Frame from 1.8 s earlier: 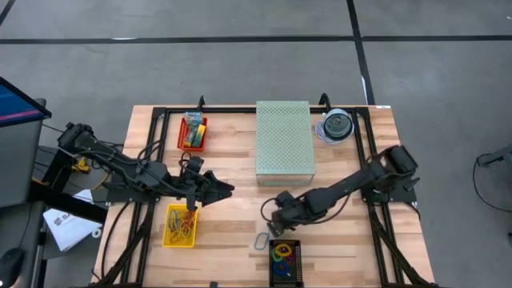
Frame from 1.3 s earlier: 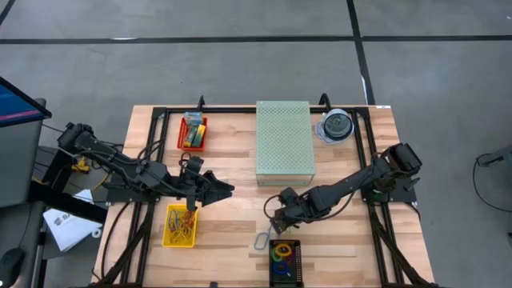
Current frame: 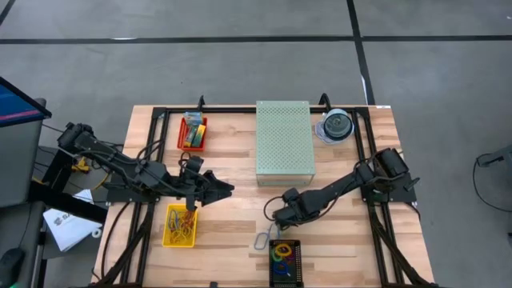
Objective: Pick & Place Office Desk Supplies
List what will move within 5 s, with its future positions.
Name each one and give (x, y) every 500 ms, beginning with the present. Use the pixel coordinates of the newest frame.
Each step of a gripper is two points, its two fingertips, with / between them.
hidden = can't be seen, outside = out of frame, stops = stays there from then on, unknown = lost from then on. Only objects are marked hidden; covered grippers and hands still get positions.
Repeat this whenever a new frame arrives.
robot's left gripper: (235, 187)/(232, 193) (235, 187)/(232, 193) (235, 192)/(233, 198) (237, 196)/(236, 202) (248, 199)/(248, 206) (252, 191)/(253, 196) (252, 190)/(253, 195) (252, 192)/(252, 194) (250, 202)/(250, 202) (234, 231)/(234, 231) (182, 250)/(182, 250)
robot's right gripper: (292, 215)/(298, 212) (293, 215)/(294, 215) (289, 206)/(289, 206) (261, 192)/(261, 192) (251, 184)/(251, 184) (251, 187)/(251, 187) (251, 189)/(251, 189) (251, 190)/(251, 190) (250, 193)/(250, 192) (248, 192)/(251, 187) (248, 192)/(252, 187)

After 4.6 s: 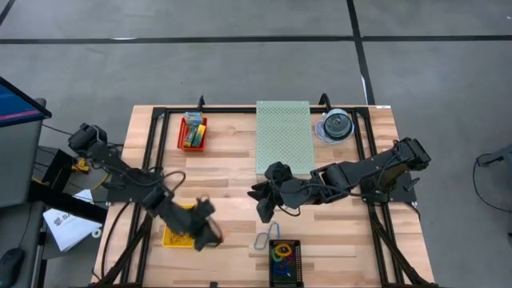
robot's left gripper: (224, 241)/(224, 241) (179, 239)/(179, 239) (175, 222)/(175, 222) (180, 228)/(180, 228) (177, 225)/(183, 228) (188, 211)/(194, 212) (192, 212)/(197, 213) (192, 212)/(197, 213) (194, 214)/(199, 215) (201, 215)/(204, 218) (236, 196)/(237, 198)
robot's right gripper: (248, 192)/(251, 187) (248, 192)/(252, 187) (250, 192)/(254, 187) (250, 191)/(254, 186) (254, 191)/(258, 186) (284, 203)/(289, 201) (286, 204)/(291, 204) (288, 205)/(292, 205) (289, 204)/(290, 204) (274, 216)/(274, 216) (251, 203)/(251, 203)

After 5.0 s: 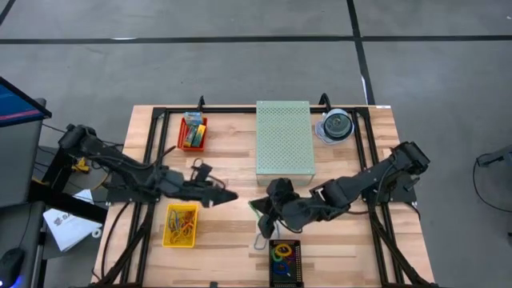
green elastic band: (254, 210) (249, 199) (249, 196) (249, 194) (248, 190) (246, 187) (245, 195) (226, 207) (182, 209) (177, 215) (178, 220)
robot's left gripper: (236, 196)/(237, 198) (252, 193)/(251, 195) (251, 196)/(250, 200) (251, 195)/(248, 199) (252, 190)/(249, 195) (252, 188)/(251, 190) (251, 191)/(251, 191) (233, 236)/(233, 236) (180, 233)/(180, 233) (178, 226)/(178, 226) (176, 224)/(182, 225)
robot's right gripper: (251, 203)/(251, 203) (245, 190)/(245, 190) (245, 188)/(245, 188) (248, 186)/(248, 186) (244, 181)/(244, 181) (243, 177)/(243, 177) (243, 179)/(245, 176) (246, 184)/(252, 176) (259, 187)/(267, 180) (272, 192)/(281, 185) (272, 203)/(280, 196)

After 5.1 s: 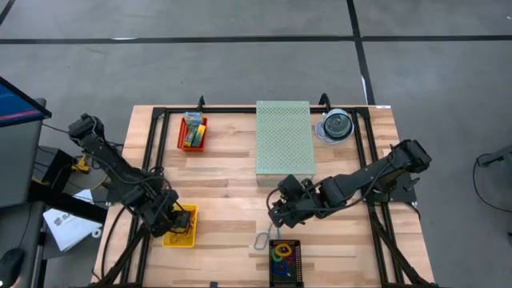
blue elastic band: (268, 235) (268, 235) (268, 235) (268, 235) (268, 235) hidden hidden hidden (245, 208) (240, 201) (239, 202)
robot's left gripper: (175, 224)/(183, 225) (194, 219)/(202, 221) (214, 194)/(210, 197) (217, 185)/(213, 189) (217, 185)/(212, 188) (217, 185)/(212, 187) (217, 185)/(212, 187) (218, 193)/(214, 197) (229, 205)/(230, 211) (246, 195)/(246, 202) (245, 207)/(245, 207)
robot's right gripper: (272, 204)/(280, 197) (276, 207)/(283, 200) (278, 211)/(282, 206) (271, 223)/(277, 219) (271, 227)/(278, 222) (271, 226)/(278, 222) (275, 222)/(276, 221) (251, 219)/(251, 219) (243, 196)/(243, 196) (240, 192)/(240, 192) (240, 192)/(240, 192)

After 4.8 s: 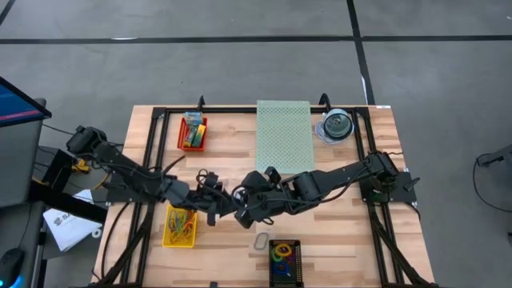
blue elastic band: (240, 201) (238, 203) (214, 222) hidden hidden hidden (180, 230) stops
robot's left gripper: (246, 203)/(246, 206) (242, 213)/(242, 213) (216, 229)/(216, 229) (185, 238)/(185, 238) (181, 233)/(185, 234) (190, 228)/(200, 232) (229, 220)/(230, 228) (248, 225)/(246, 238) (262, 231)/(259, 245) (264, 229)/(262, 238) (265, 231)/(264, 234)
robot's right gripper: (240, 192)/(240, 192) (236, 195)/(238, 192) (234, 193)/(242, 183) (244, 191)/(253, 181) (249, 192)/(258, 182) (269, 195)/(279, 186) (284, 216)/(295, 210) (299, 211)/(310, 206) (304, 206)/(314, 202) stops

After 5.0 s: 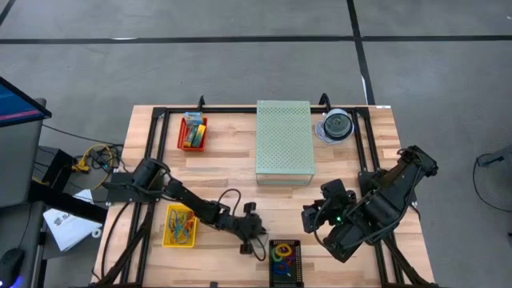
gray elastic band: (261, 240) (254, 229) hidden hidden hidden hidden (180, 228) stops
robot's left gripper: (265, 231)/(264, 234) (261, 222)/(261, 222) (217, 225)/(217, 225) (176, 225)/(176, 225) (179, 219)/(183, 222) (208, 212)/(210, 223) (219, 173)/(219, 182) (208, 176)/(206, 185) (202, 176)/(201, 186) stops
robot's right gripper: (304, 206)/(314, 202) (302, 203)/(313, 199) (299, 196)/(310, 191) (297, 189)/(307, 185) (297, 188)/(307, 184) (297, 189)/(307, 184) (296, 190)/(306, 185) (293, 188)/(303, 184) (285, 196)/(296, 191) (286, 197)/(297, 192) (284, 191)/(294, 182)

